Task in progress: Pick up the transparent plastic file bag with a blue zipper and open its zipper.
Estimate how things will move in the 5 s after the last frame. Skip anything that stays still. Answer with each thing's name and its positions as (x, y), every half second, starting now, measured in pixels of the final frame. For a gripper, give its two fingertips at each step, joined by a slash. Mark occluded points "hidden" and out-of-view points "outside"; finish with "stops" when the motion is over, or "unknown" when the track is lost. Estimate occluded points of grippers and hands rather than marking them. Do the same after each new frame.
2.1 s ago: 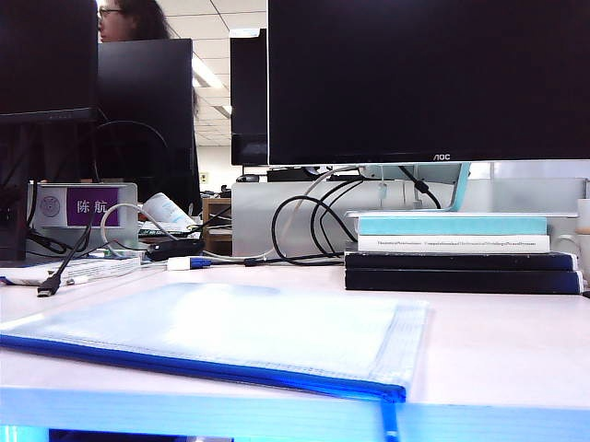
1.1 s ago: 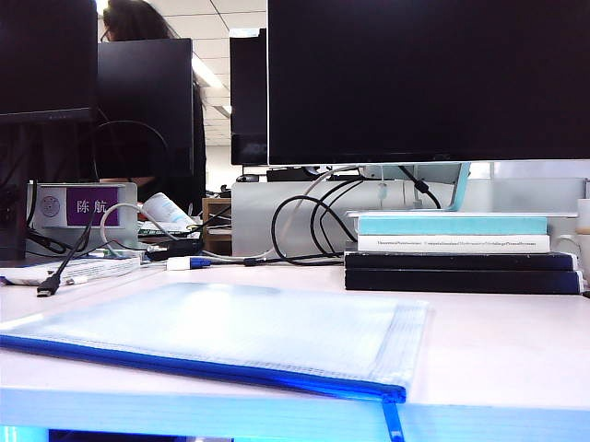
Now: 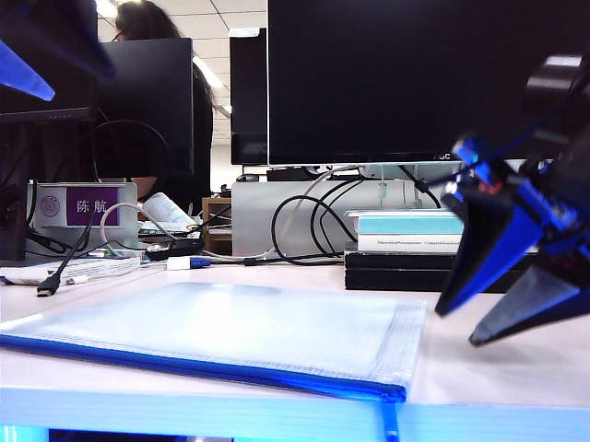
transparent file bag with blue zipper: (245, 330) (245, 330) (226, 317) (182, 286) (167, 214) (139, 178) (111, 156) (112, 148) (112, 130) (88, 133) (131, 115)
robot's left gripper: (52, 95)/(112, 77) (57, 90)/(115, 73) (57, 91)/(115, 73) (73, 84)/(126, 36) (47, 17)/outside (69, 61)/outside (83, 61)/outside outside outside outside outside
robot's right gripper: (432, 309)/(467, 341) (407, 322)/(440, 358) (363, 337)/(370, 347) (304, 233)/(306, 238) (268, 120)/(268, 125) (225, 31)/(225, 37) outside/(170, 5) outside outside outside outside

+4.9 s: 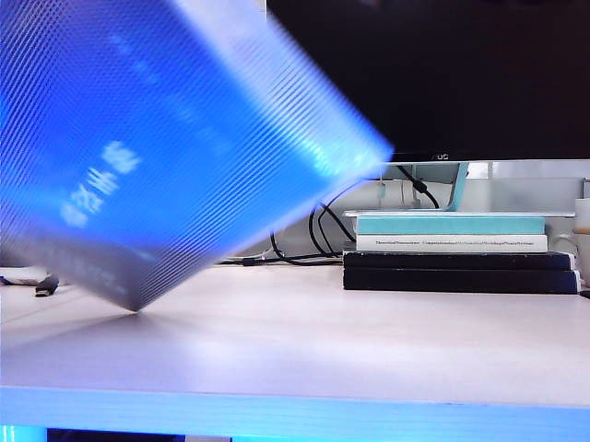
transparent file bag with blue zipper: (129, 115) (137, 115) (152, 137) (165, 147) (175, 137) (186, 131) (245, 123) (268, 133) (294, 189) (345, 286) (361, 316)
robot's left gripper: outside outside outside outside outside outside (145, 14)/(147, 13) (4, 97)/(6, 98) (7, 93)/(47, 105) (30, 77)/(78, 75) outside
robot's right gripper: outside outside/(382, 6) outside outside outside outside outside outside (428, 31)/(428, 32) (448, 147)/(456, 144) outside/(505, 8)

